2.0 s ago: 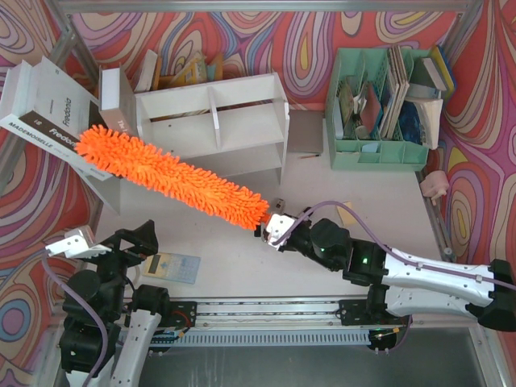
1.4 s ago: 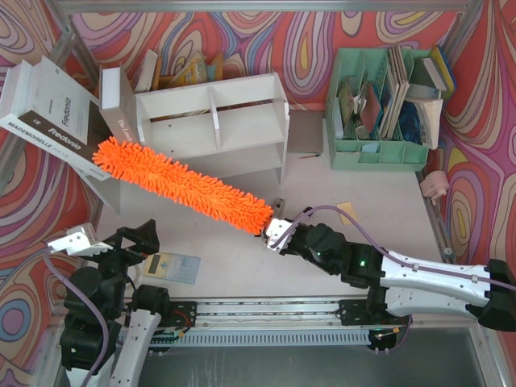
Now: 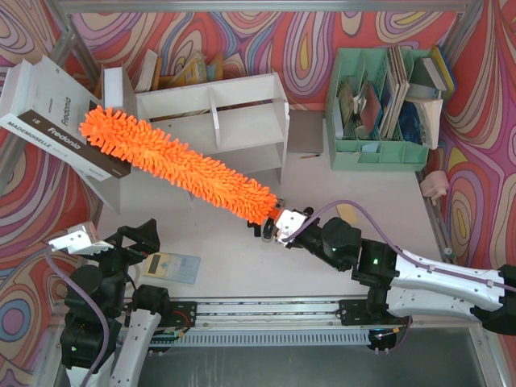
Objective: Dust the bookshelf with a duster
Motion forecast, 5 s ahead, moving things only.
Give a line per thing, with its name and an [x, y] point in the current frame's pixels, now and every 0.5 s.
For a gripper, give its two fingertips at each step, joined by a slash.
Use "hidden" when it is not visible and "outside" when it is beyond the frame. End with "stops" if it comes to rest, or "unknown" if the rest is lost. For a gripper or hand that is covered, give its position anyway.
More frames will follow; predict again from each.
orange fluffy duster: [193, 173] [205, 199] [194, 186] [185, 152] [206, 159] [189, 162] [174, 154] [175, 151] [177, 150] [169, 154] [164, 160]
grey book titled The Lonely City: [124, 118] [125, 118] [123, 119] [123, 119] [121, 119] [110, 119] stops
robot's right gripper: [275, 218]/[280, 210] [280, 237]/[284, 229] [271, 227]/[275, 219] [267, 216]/[272, 208] [273, 221]/[278, 214] [254, 223]/[259, 217] [240, 214]/[245, 207] [241, 214]/[247, 207] [241, 219]/[247, 213] [234, 223]/[239, 217] [223, 234]/[228, 229]

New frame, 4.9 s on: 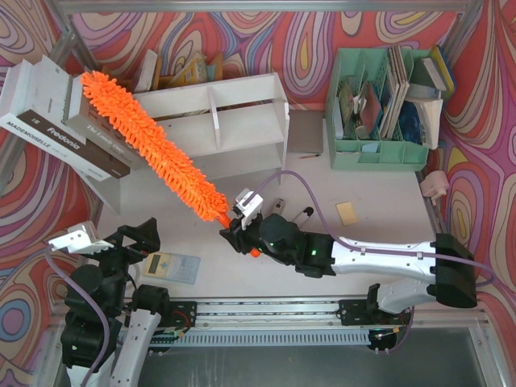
orange fluffy duster: [163, 157] [168, 166] [159, 166] [153, 175] [164, 175] [167, 174] [168, 170] [167, 170] [156, 168] [161, 167] [162, 155]
robot's right gripper: [220, 232]/[226, 226] [220, 242]/[226, 237] [215, 243]/[221, 237] [211, 255]/[216, 249] [212, 253]/[218, 247] [214, 251]/[220, 245] [212, 249]/[218, 244] [208, 249]/[214, 244] [199, 250]/[205, 244] [207, 246]/[214, 241] [204, 237]/[211, 232]

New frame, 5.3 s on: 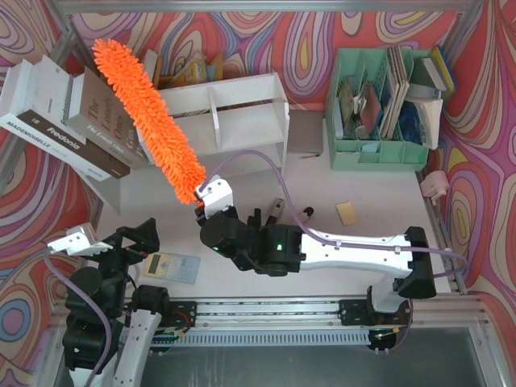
orange fluffy duster: [156, 133] [164, 139] [168, 140] [202, 113] [203, 112] [176, 138] [209, 109] [236, 91] [234, 109] [266, 105] [267, 96]
robot's right gripper: [202, 218]/[210, 214] [214, 217]/[222, 211] [220, 213]/[227, 207] [248, 202]/[256, 197] [248, 189]/[257, 184] [220, 212]/[227, 206] [248, 197]/[256, 192] [287, 176]/[297, 172] [268, 193]/[276, 188] [288, 183]/[296, 179] [303, 167]/[312, 164]

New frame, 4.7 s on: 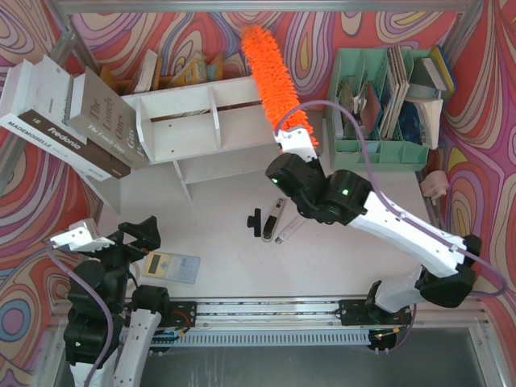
orange fluffy duster: [283, 101] [257, 93] [229, 112] [261, 103] [250, 107] [245, 108] [280, 94] [259, 97] [189, 153] [178, 193] [183, 203]
robot's left gripper: [125, 228]/[153, 217] [125, 228]/[153, 217] [125, 228]/[153, 217] [125, 228]/[153, 217] [125, 228]/[153, 217] [125, 228]/[152, 217] [125, 228]/[152, 217] [123, 228]/[151, 217] [118, 231]/[145, 218] stops
robot's right gripper: [305, 175]/[314, 172] [290, 171]/[299, 167] [269, 184]/[277, 179] [297, 170]/[306, 167] [294, 162]/[303, 158] [280, 182]/[288, 178] [305, 171]/[314, 168] [291, 172]/[300, 169] [230, 249]/[240, 244] [212, 281]/[221, 277] [209, 284]/[218, 281]

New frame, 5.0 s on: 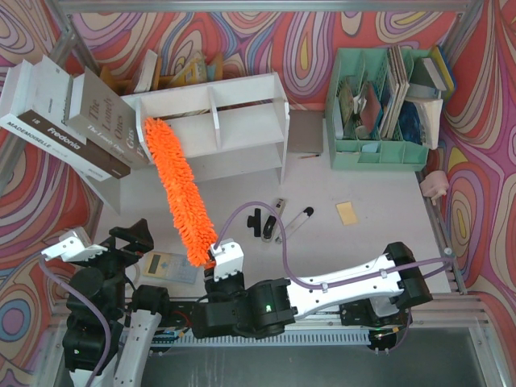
orange fluffy duster: [183, 203] [179, 198] [170, 190] [176, 185] [202, 185] [184, 190] [201, 186] [208, 186] [211, 188] [198, 189] [178, 195]
robot's right gripper: [208, 285]/[217, 282] [203, 282]/[211, 278] [193, 276]/[202, 273] [196, 271]/[205, 269] [214, 270]/[222, 270] [194, 275]/[202, 273] [208, 270]/[217, 269] [212, 269]/[221, 268] [214, 274]/[223, 273] [208, 274]/[216, 272] [195, 281]/[204, 278]

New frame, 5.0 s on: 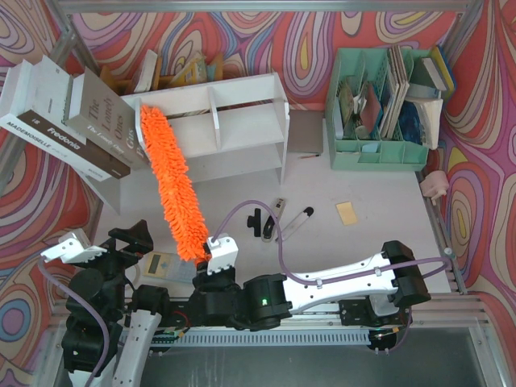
orange fluffy duster: [177, 195] [213, 189] [179, 195] [201, 189] [209, 187] [203, 186] [191, 188] [215, 170] [245, 166] [226, 173] [253, 177]
robot's right gripper: [196, 280]/[204, 277] [216, 272]/[224, 272] [198, 278]/[207, 275] [209, 272]/[217, 271] [204, 274]/[212, 273] [200, 276]/[208, 274] [207, 274]/[215, 271] [223, 256]/[232, 255] [243, 258]/[251, 258] [223, 265]/[231, 263] [248, 261]/[256, 262]

